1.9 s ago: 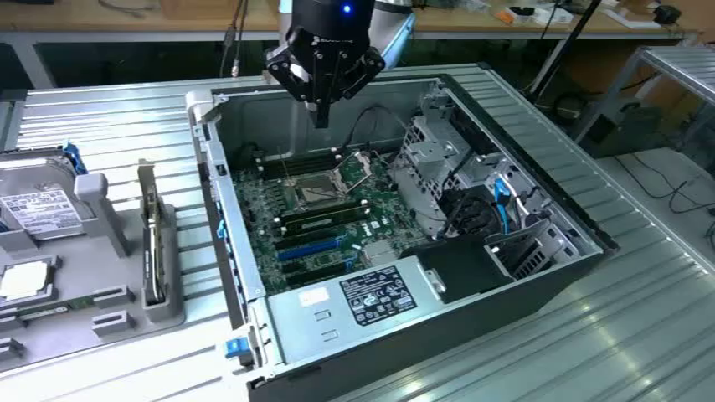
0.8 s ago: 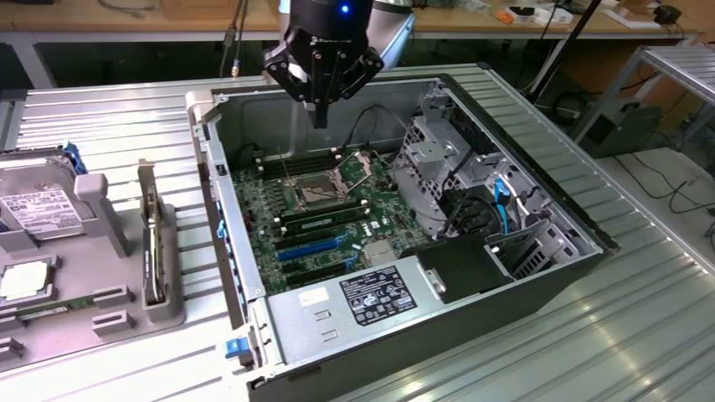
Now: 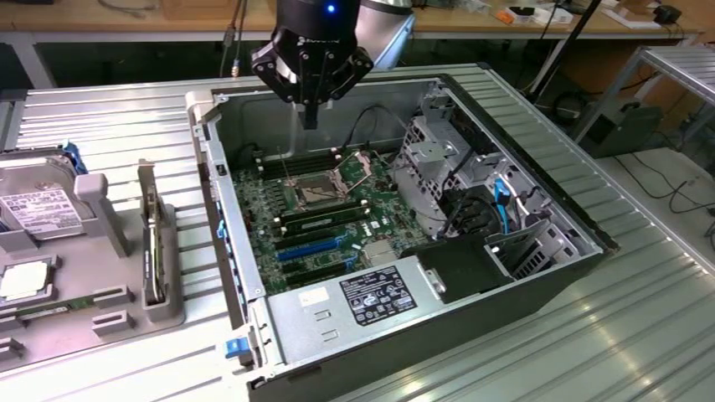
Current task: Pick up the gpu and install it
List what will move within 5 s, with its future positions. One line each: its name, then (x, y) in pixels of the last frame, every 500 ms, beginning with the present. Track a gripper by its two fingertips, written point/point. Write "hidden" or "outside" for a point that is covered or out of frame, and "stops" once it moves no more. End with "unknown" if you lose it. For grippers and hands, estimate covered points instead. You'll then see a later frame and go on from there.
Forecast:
gripper: (308, 123)/(308, 123) (305, 123)/(304, 123) (301, 124)/(301, 124) (297, 124)/(297, 124) (291, 125)/(291, 125) (287, 125)/(287, 125) (283, 126)/(282, 126) (278, 127)/(277, 127) (274, 127)/(274, 127) (269, 128)/(269, 128) (265, 128)/(265, 128)

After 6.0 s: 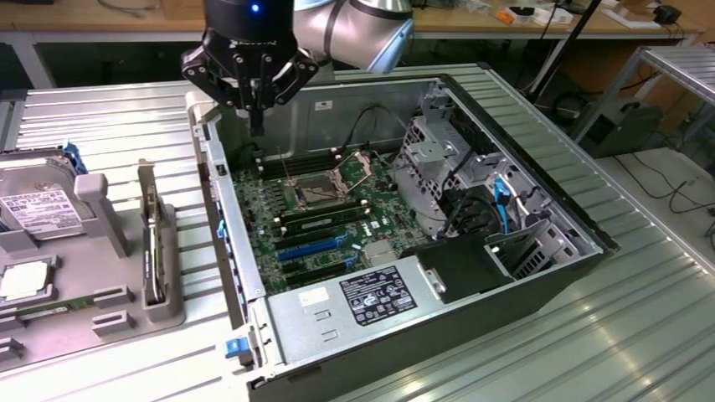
gripper: (255, 129)/(255, 129) (252, 130)/(251, 130) (246, 130)/(246, 130) (241, 131)/(241, 131) (235, 132)/(235, 132) (229, 132)/(228, 132) (222, 133)/(222, 133) (216, 134)/(215, 134) (209, 135)/(208, 135) (202, 136)/(201, 136) (198, 136)/(198, 136)

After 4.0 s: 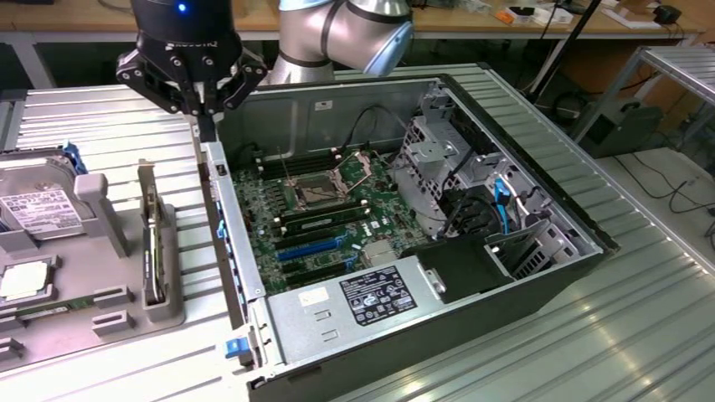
gripper: (209, 135)/(208, 135) (202, 136)/(201, 136) (198, 136)/(198, 136) (192, 137)/(192, 137) (185, 138)/(185, 138) (178, 139)/(178, 139) (170, 140)/(170, 140) (165, 140)/(164, 140) (160, 141)/(160, 141) (152, 142)/(151, 142) (145, 143)/(144, 143)

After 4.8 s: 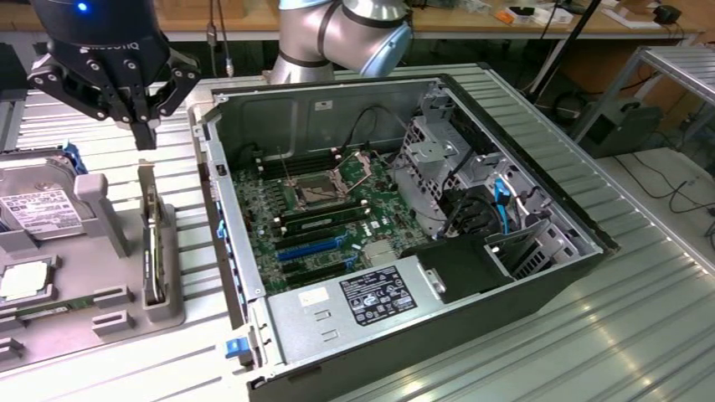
gripper: (147, 143)/(147, 143) (141, 143)/(141, 143) (131, 145)/(131, 145) (131, 145)/(131, 145) (131, 145)/(131, 145) (131, 145)/(131, 145) (131, 145)/(131, 145) (140, 144)/(122, 145) (155, 141)/(105, 145) stops

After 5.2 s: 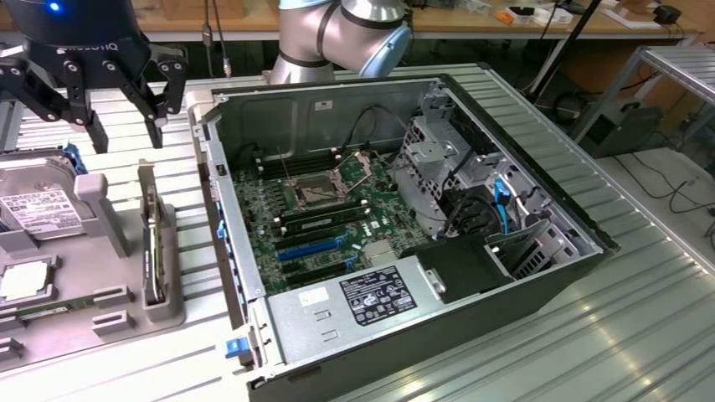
gripper: (155, 141)/(105, 145) (155, 143)/(106, 147) (154, 150)/(104, 155) (151, 155)/(100, 160) (151, 156)/(100, 161) (152, 157)/(101, 162) stops

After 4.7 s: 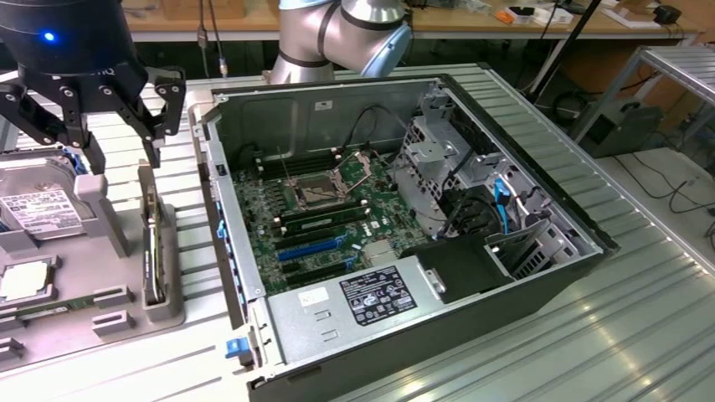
gripper: (153, 161)/(103, 166) (153, 161)/(103, 167) (153, 162)/(103, 167) (154, 163)/(104, 168) (154, 164)/(104, 169) (154, 164)/(104, 169) (154, 164)/(104, 169) (154, 166)/(105, 171) (156, 172)/(108, 178) (158, 184)/(110, 190) (160, 198)/(113, 204)

